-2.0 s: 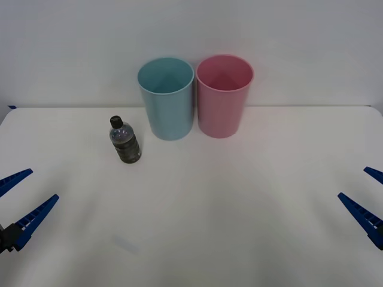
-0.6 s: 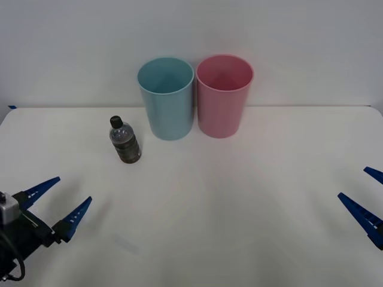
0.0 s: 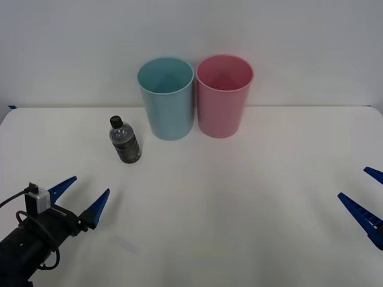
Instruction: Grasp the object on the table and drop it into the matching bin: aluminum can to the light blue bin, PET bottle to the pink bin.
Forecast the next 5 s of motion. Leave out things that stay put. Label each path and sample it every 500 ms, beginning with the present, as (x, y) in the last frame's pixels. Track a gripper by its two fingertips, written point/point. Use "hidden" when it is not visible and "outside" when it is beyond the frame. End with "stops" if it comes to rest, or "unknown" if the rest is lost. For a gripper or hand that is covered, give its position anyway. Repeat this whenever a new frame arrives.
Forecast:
PET bottle with black cap: (125, 141) (125, 141) (125, 141) (125, 141) (125, 141) (125, 141) (125, 140) (124, 136) (101, 126) (84, 100) (76, 64)
robot's left gripper: (106, 191)/(75, 179) (115, 177)/(86, 169) (126, 165)/(96, 159) (135, 153)/(106, 148) (141, 144)/(112, 139) (144, 139)/(116, 134) (137, 138)/(126, 136) (133, 136)/(127, 135) (111, 126)/(105, 125) (92, 100)/(85, 99) (91, 62)/(84, 62)

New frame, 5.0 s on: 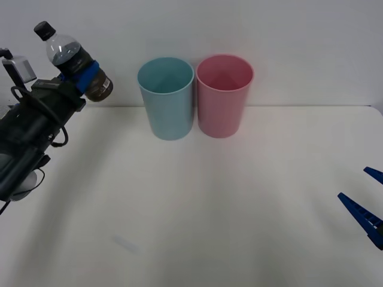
PET bottle with black cap: (76, 64) (115, 38) (165, 28) (196, 25) (227, 21) (229, 23) (221, 88) (226, 97) (226, 99) (220, 98) (218, 98)
robot's left gripper: (91, 62)/(84, 62) (128, 34)/(122, 34) (177, 25)/(170, 24) (216, 22)/(209, 20) (240, 22)/(232, 19) (242, 19)/(234, 17) (254, 23)/(223, 13) (243, 29)/(209, 19) (206, 39)/(174, 30) (156, 52)/(126, 43) (108, 80)/(78, 66)

